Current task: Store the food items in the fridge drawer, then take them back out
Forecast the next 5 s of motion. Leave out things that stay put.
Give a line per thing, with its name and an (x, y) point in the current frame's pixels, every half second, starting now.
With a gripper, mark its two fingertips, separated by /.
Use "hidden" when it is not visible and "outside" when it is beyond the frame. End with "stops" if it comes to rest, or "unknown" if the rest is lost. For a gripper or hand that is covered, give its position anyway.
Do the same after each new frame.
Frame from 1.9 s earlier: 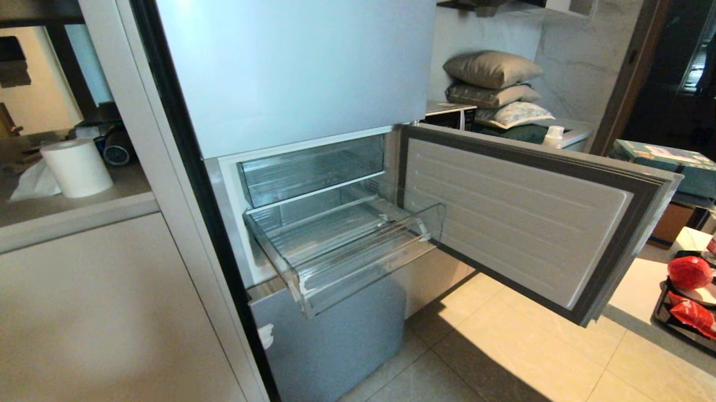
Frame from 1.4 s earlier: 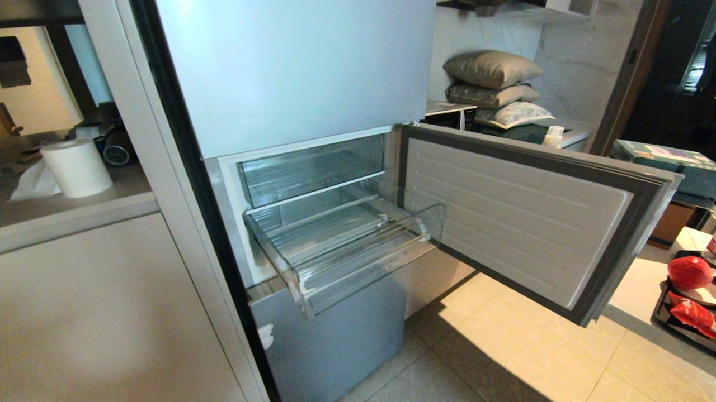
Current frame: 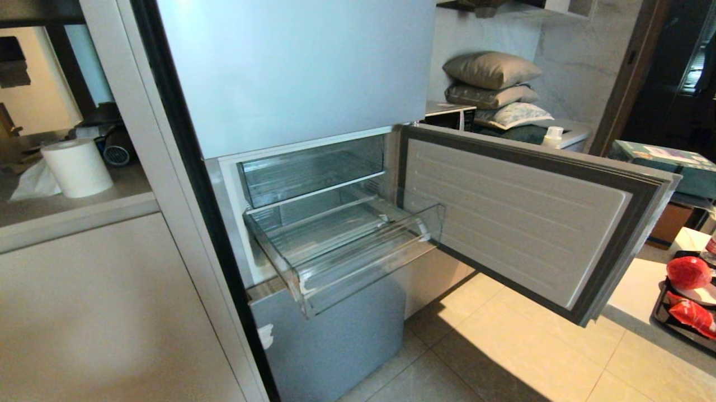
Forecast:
orange-red tomato-like fruit: hidden hidden (713, 367) hidden hidden hidden hidden hidden hidden (701, 320) (571, 263)
red apple: (687, 272) (687, 272) (687, 272) (687, 272) (704, 280) hidden hidden hidden hidden hidden hidden
clear plastic fridge drawer: (342, 246) (342, 246) (342, 246) (342, 246) (354, 246) (419, 249) (451, 252) (460, 258) (466, 275) stops
robot's right gripper: outside outside (710, 370)/outside outside outside outside outside outside outside (714, 342)/outside (535, 244)/(563, 243)

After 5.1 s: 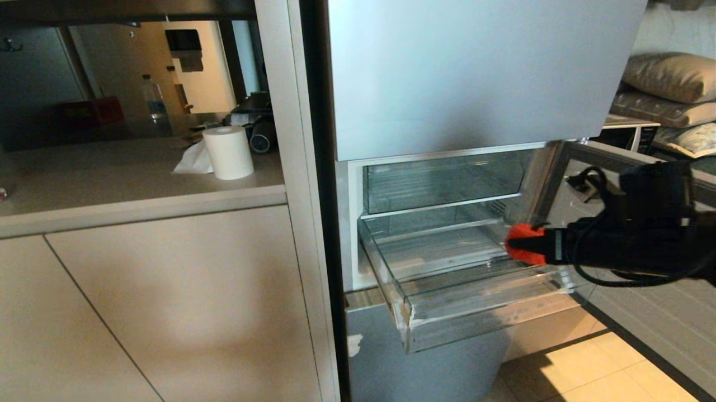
orange-red tomato-like fruit: (528, 245) (496, 245) (468, 249) (472, 272) (472, 272) (472, 272) (472, 272) (471, 272) (446, 271) (401, 267) (356, 264)
clear plastic fridge drawer: (468, 279) (468, 279) (468, 279) (468, 279) (468, 279) (468, 279) (467, 279) (466, 279) (439, 278) (389, 276) (340, 274)
robot's right gripper: (508, 237)/(534, 237) (461, 231)/(486, 232) (449, 237)/(478, 238) (446, 230)/(481, 232) (495, 202)/(505, 203) (627, 253)/(629, 253) outside outside outside outside outside

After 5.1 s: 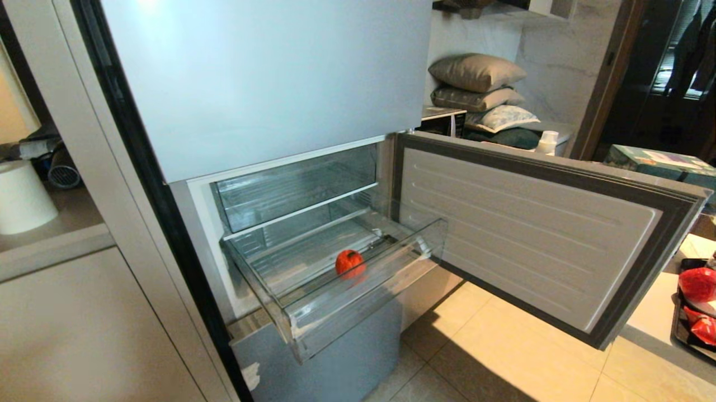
robot's right gripper: outside outside outside outside outside (677, 260)/outside (672, 260)/outside (667, 264)/outside (669, 268)/(708, 281) (679, 264)/(714, 276) outside

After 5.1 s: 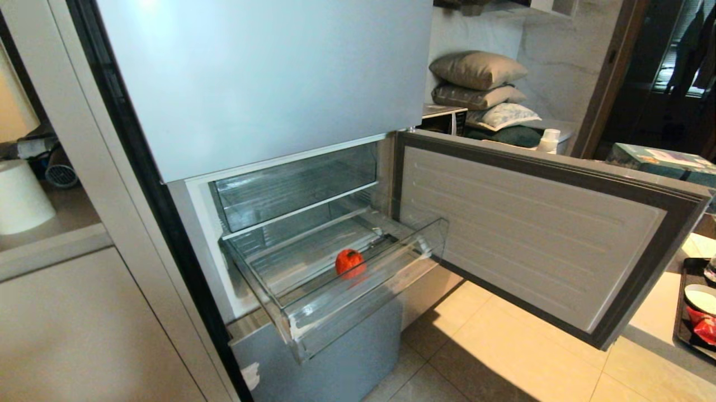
orange-red tomato-like fruit: (350, 264) (350, 264) (350, 264) (350, 264) (364, 264) (432, 268) (488, 278) stops
red apple: hidden hidden hidden hidden hidden hidden hidden (715, 401) (652, 331) (558, 261) (508, 251)
clear plastic fridge drawer: (333, 274) (333, 274) (333, 274) (333, 274) (348, 274) (425, 276) (488, 283) stops
robot's right gripper: outside outside outside outside outside outside outside outside (616, 317)/(654, 314) (527, 250)/(557, 251) (482, 241)/(508, 241)

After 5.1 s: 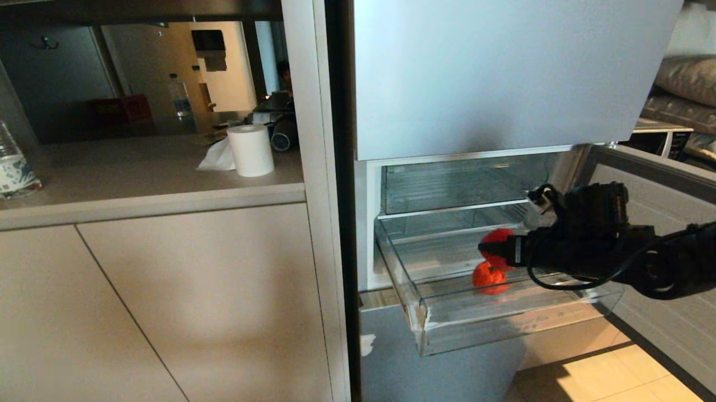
orange-red tomato-like fruit: (489, 278) (489, 278) (489, 278) (489, 278) (489, 278) (489, 278) (489, 278) (487, 276) (460, 245) (447, 230) (445, 227)
red apple: (501, 250) (484, 258) (470, 262) (447, 281) (424, 279) (427, 281) (426, 280) (425, 278) (411, 247) (397, 230) (397, 229)
clear plastic fridge drawer: (488, 283) (488, 283) (488, 283) (488, 283) (488, 283) (488, 283) (488, 283) (486, 280) (466, 248) (456, 234) (456, 233)
robot's right gripper: (478, 243)/(504, 243) (462, 253)/(487, 253) (452, 253)/(476, 253) (445, 256)/(475, 255) (455, 239)/(490, 238) (499, 256)/(513, 255) (523, 316)/(523, 315) (486, 303)/(487, 303) (452, 257)/(453, 257) (470, 269)/(471, 270) (524, 289)/(525, 289)

